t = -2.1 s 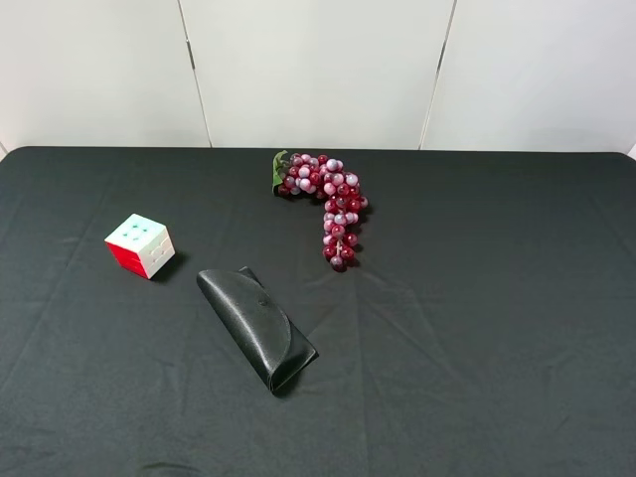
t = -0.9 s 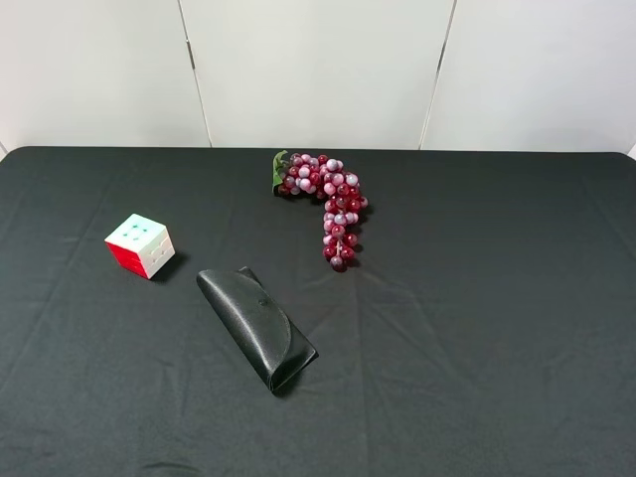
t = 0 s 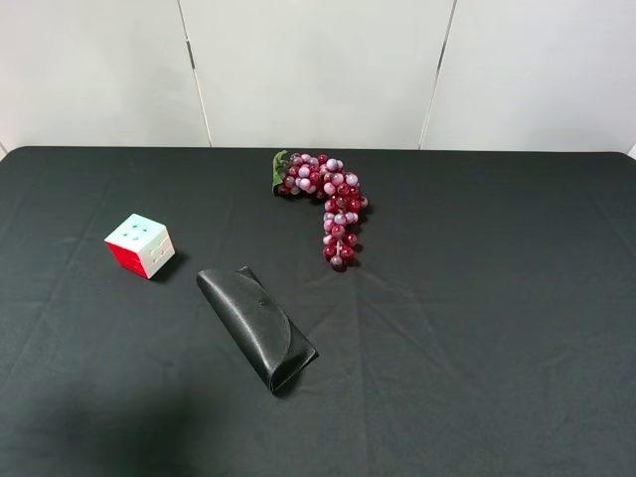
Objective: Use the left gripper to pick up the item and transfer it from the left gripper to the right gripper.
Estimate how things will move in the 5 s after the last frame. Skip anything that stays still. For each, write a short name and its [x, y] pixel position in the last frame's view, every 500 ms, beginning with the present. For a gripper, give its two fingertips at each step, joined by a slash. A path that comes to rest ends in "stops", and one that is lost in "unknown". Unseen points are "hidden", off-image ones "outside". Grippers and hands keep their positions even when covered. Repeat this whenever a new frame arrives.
Rubik's cube: [140, 245] [140, 245] [140, 245] [140, 245] [142, 246] [145, 247] [145, 247] [140, 225] [125, 170] [190, 170] [271, 180]
left gripper: outside [87, 230]/[7, 196] [141, 248]/[69, 223] [177, 261]/[109, 238] [178, 264]/[119, 241] [172, 263]/[127, 243] [172, 263]/[127, 243] [168, 240]/[121, 221] [160, 185]/[106, 166] [228, 180]/[173, 170] [309, 191]/[255, 184]

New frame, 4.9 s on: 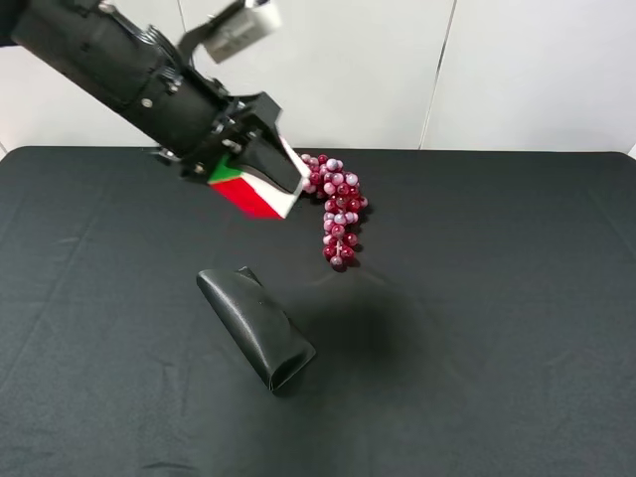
Rubik's cube: [259, 176] [306, 195] [346, 212] [353, 205] [361, 199] [365, 195] stops
left gripper: [297, 186]/[243, 179] [348, 208]/[293, 202] [385, 223]/[333, 219] [394, 214]/[341, 213] [402, 206]/[349, 207] [408, 199]/[354, 203] [408, 195]/[354, 201] stops
right gripper: outside outside outside outside outside [421, 256]/[477, 171] [402, 241]/[458, 157] [383, 226]/[439, 143] [365, 218]/[419, 138] [347, 218]/[399, 147] [330, 218]/[379, 157]

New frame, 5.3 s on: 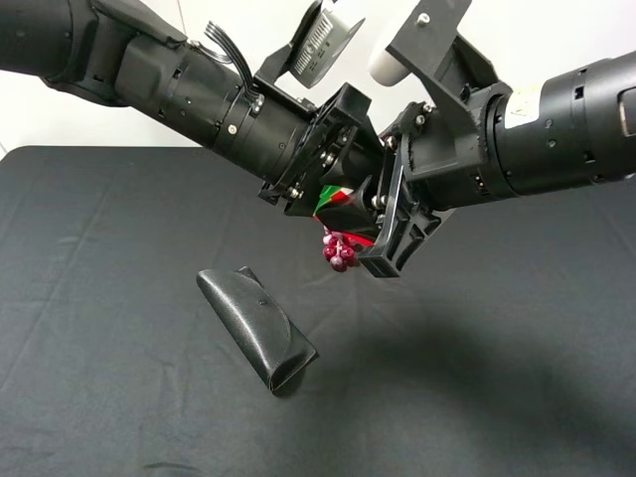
Rubik's cube: [367, 194] [366, 198] [366, 198] [365, 198] [364, 197] [362, 197] [361, 197] [361, 197] [361, 198] [370, 205] [386, 217]
left gripper: [409, 193]/[356, 202] [420, 182]/[347, 216] [401, 161]/[327, 204] [371, 136]/[305, 180] outside outside outside outside outside outside outside
right gripper: [319, 219]/[366, 163] [318, 221]/[363, 167] [318, 221]/[363, 167] [318, 220]/[362, 167] [316, 220]/[361, 167] [315, 220]/[360, 167] [315, 220]/[360, 167] [314, 220]/[359, 167] [314, 220]/[359, 167] [325, 223]/[367, 173] [343, 228]/[381, 183]

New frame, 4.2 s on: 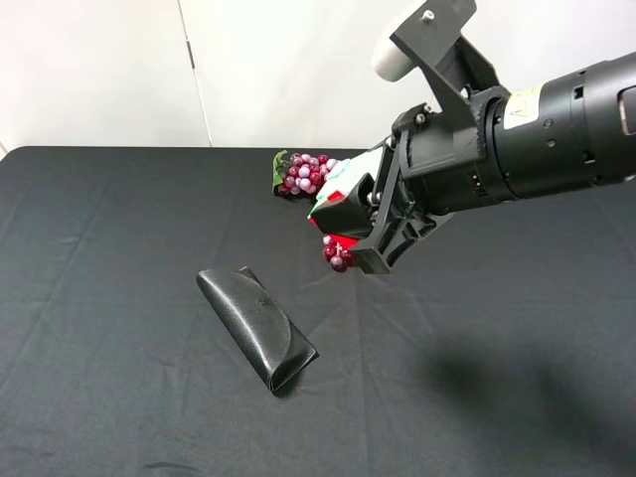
Rubik's cube: [361, 198] [377, 210] [393, 222] [408, 235] [423, 248] [438, 261] [442, 267] stops
right gripper: [314, 220]/[359, 167] [332, 225]/[372, 177] [351, 230]/[386, 187] [369, 239]/[401, 201] [388, 253]/[419, 220] [407, 267]/[437, 239] [414, 260]/[445, 231] [415, 240]/[448, 209] [418, 223]/[453, 189] [457, 234]/[494, 196] [526, 256]/[567, 212]

